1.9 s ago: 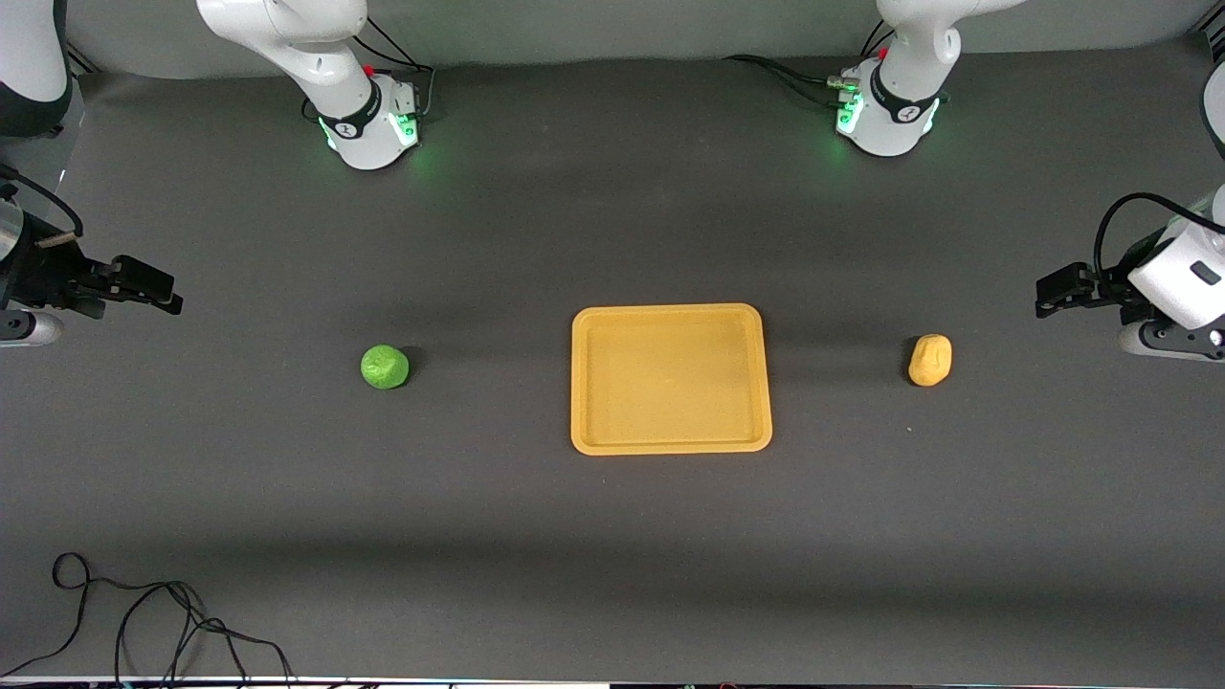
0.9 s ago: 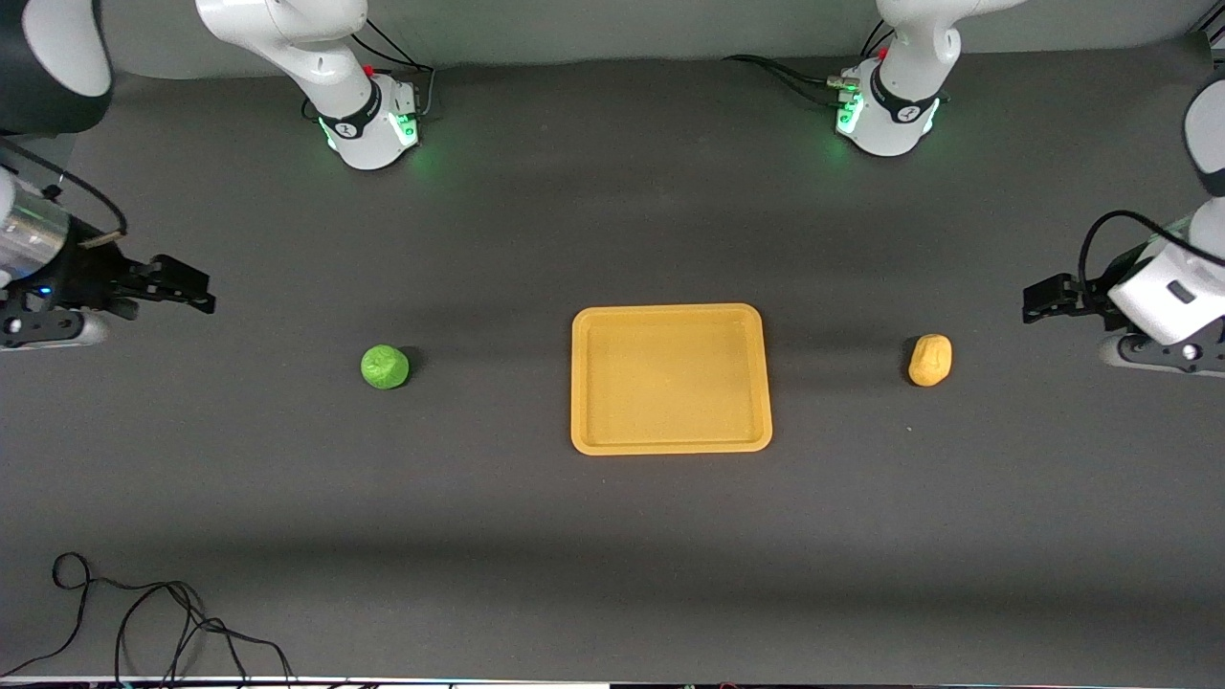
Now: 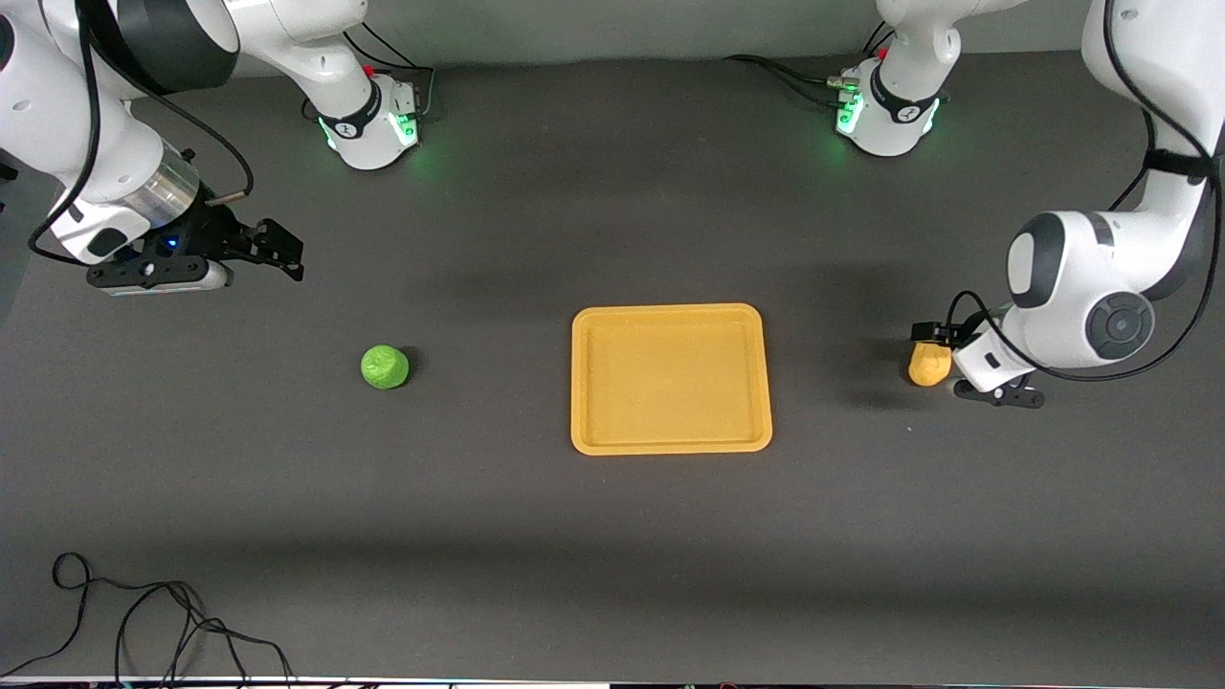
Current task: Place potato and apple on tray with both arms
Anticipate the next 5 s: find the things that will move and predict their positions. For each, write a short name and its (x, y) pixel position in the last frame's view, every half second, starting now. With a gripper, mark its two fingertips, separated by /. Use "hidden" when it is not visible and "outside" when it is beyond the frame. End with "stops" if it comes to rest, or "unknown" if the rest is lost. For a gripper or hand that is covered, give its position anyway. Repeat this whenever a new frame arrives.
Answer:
green apple: (385, 366) (385, 366) (385, 366) (385, 366) (385, 366) (385, 367) (383, 369) (370, 372) (329, 365) (295, 355) (266, 346)
yellow potato: (930, 360) (928, 362) (926, 364) (930, 364) (940, 366) (936, 364) (939, 365) (959, 367) (966, 370) (891, 369) (786, 367)
robot's left gripper: (917, 337)/(970, 344) (904, 342)/(947, 349) (910, 345)/(948, 352) (917, 347)/(943, 352) (928, 346)/(954, 351) (924, 348)/(962, 354) (924, 354)/(953, 358) (945, 357)/(978, 362) (948, 365)/(979, 370) (898, 387)/(930, 388) (758, 360)/(791, 361)
robot's right gripper: (234, 280)/(298, 275) (272, 318)/(332, 313) (323, 354)/(377, 350) (349, 369)/(398, 365) (354, 367)/(402, 364) (358, 365)/(405, 362) (365, 367)/(400, 365) (353, 373)/(390, 371) (316, 366)/(358, 364) (244, 341)/(295, 338) (239, 339)/(290, 337)

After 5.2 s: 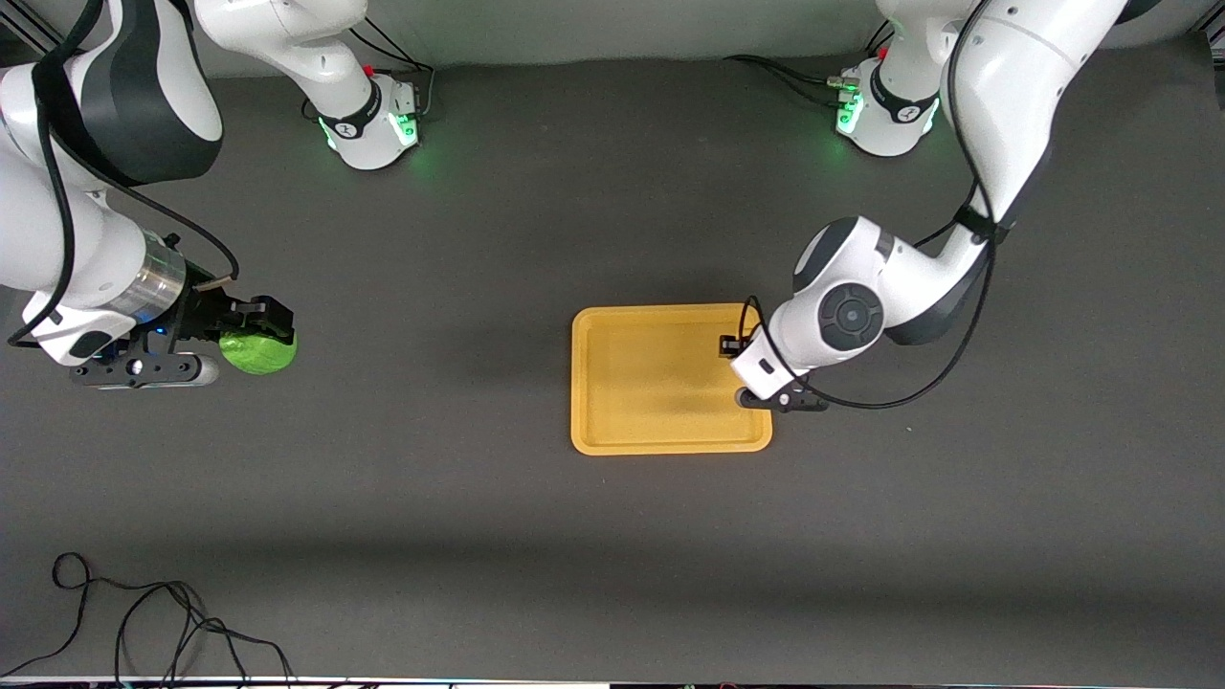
green apple: (257, 343) (255, 343) (277, 343) (377, 343) (476, 343) (621, 333) (667, 353) (660, 381) stops
robot's left gripper: (731, 354)/(763, 355) (717, 363)/(757, 365) (755, 364)/(809, 363) (941, 330)/(1009, 334) (1044, 260)/(1121, 269) (1054, 247)/(1130, 254) (1064, 246)/(1140, 252) (1063, 250)/(1140, 256) (1053, 249)/(1128, 258) (1042, 280)/(1118, 291) (1051, 304)/(1129, 316)
robot's right gripper: (237, 340)/(288, 338) (236, 340)/(287, 338) (236, 340)/(287, 338) (286, 341)/(336, 339) (438, 336)/(488, 340) (609, 324)/(655, 333) (645, 345)/(685, 351) (643, 371)/(680, 377) (635, 359)/(689, 369) (511, 297)/(580, 311) (254, 295)/(328, 302)

